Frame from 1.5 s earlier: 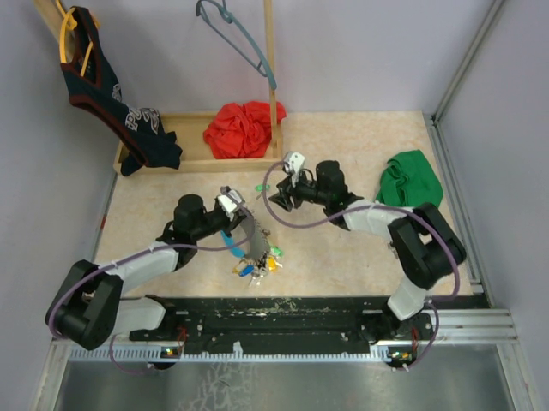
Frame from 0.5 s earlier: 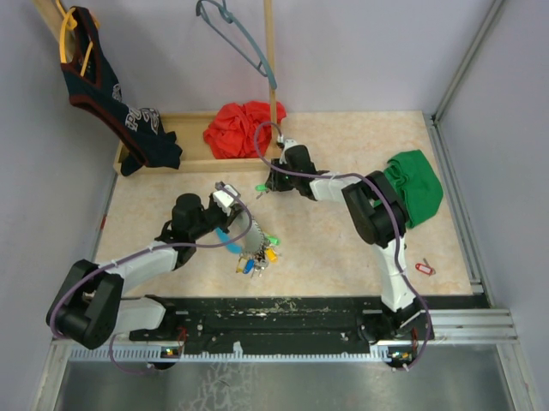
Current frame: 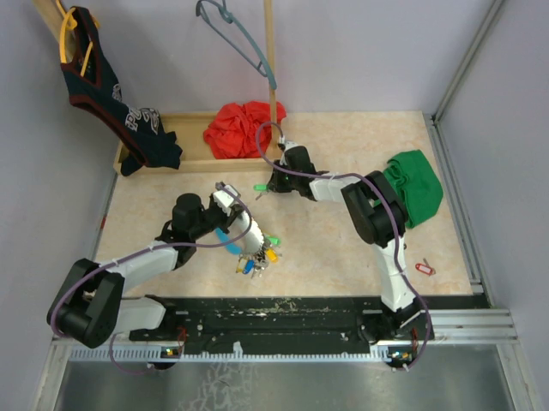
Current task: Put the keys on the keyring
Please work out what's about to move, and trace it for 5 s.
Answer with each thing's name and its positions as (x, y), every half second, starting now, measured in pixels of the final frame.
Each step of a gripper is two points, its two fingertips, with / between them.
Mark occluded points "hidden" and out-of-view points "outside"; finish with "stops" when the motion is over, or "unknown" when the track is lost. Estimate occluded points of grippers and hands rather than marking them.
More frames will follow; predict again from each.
key with green tag: (261, 190) (282, 200) (303, 211) (302, 224) (301, 232) (302, 232) (303, 229) (303, 231) (304, 237) stops
robot's left gripper: (243, 208)/(243, 208) (248, 212)/(248, 212) (256, 219)/(256, 219) (259, 224)/(259, 224) stops
robot's right gripper: (267, 188)/(269, 188) (280, 198)/(281, 198) (306, 202)/(306, 202) (304, 226)/(305, 226) (295, 223)/(295, 222) (293, 223)/(298, 219) (294, 222)/(300, 218) (294, 226)/(301, 221) (297, 230)/(300, 228) (297, 231)/(298, 230) (296, 223)/(297, 223)

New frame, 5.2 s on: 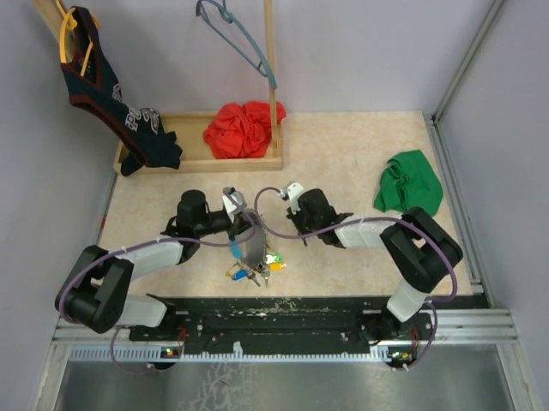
large keyring with colorful tagged keys: (254, 250) (255, 248) (255, 247) (255, 247) (255, 247) (255, 247) (255, 247) (255, 247) (258, 241) (262, 237) (265, 239)
key with green tag: (305, 237) hidden hidden (307, 229) (307, 229) (308, 229) (309, 229) (306, 230) (298, 218) (286, 205) (278, 215)
robot's right gripper: (296, 225)/(297, 224) (292, 216)/(293, 216) (293, 221)/(295, 220) (292, 223)/(300, 217) (294, 230)/(300, 224) (299, 229)/(302, 226) (301, 229)/(302, 227) (299, 227)/(299, 226) (293, 213)/(294, 213) (286, 205)/(286, 204) (277, 212)/(278, 211)

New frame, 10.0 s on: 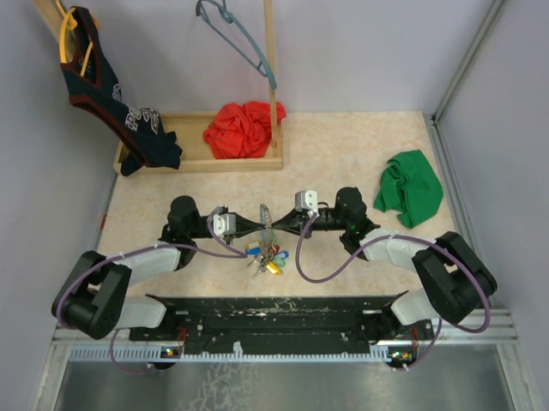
key with green tag: (271, 232) (273, 232) (273, 232) (272, 233) (274, 231) (294, 243) (311, 256) hidden (319, 242) stops
robot's right gripper: (271, 226)/(271, 225) (272, 225)/(272, 223) (272, 226)/(272, 225) (272, 225)/(272, 224) (272, 226)/(272, 225) (291, 231)/(291, 230) (315, 250)/(316, 249) (314, 235)/(315, 235) (309, 234)/(313, 232) (305, 233)/(314, 228) (305, 238)/(313, 234)

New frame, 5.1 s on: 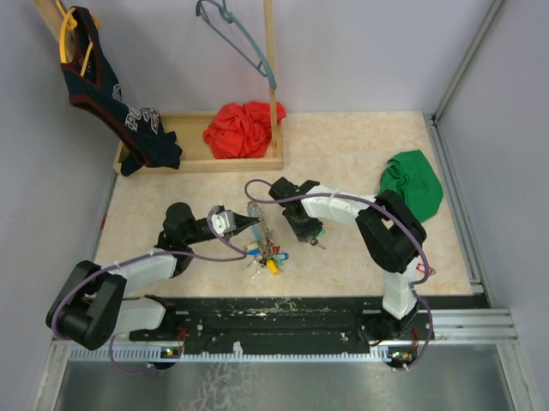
robot's right gripper: (307, 240)/(314, 236) (312, 238)/(314, 237) (312, 238)/(317, 235) (310, 236)/(317, 232) (315, 236)/(319, 234) (319, 237)/(320, 236) (320, 236)/(321, 236) (322, 237)/(323, 237) (322, 239)/(324, 239) (320, 240)/(321, 239) (319, 236)/(320, 236)

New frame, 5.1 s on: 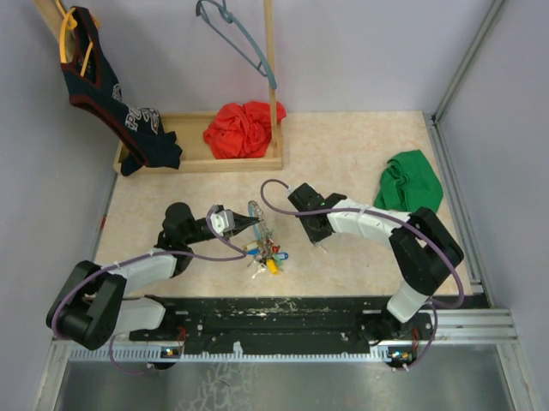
key with green tag: (321, 244) (321, 244) (321, 244) (321, 244) (320, 243) (308, 230) (292, 224) (280, 231) (274, 234) stops
robot's right gripper: (319, 237)/(320, 237) (318, 239)/(319, 238) (316, 241)/(318, 240) (315, 241)/(317, 240) (316, 240)/(317, 240) (308, 221)/(308, 220) (289, 211)/(290, 210) (275, 222)/(276, 220) (272, 228)/(272, 227) stops

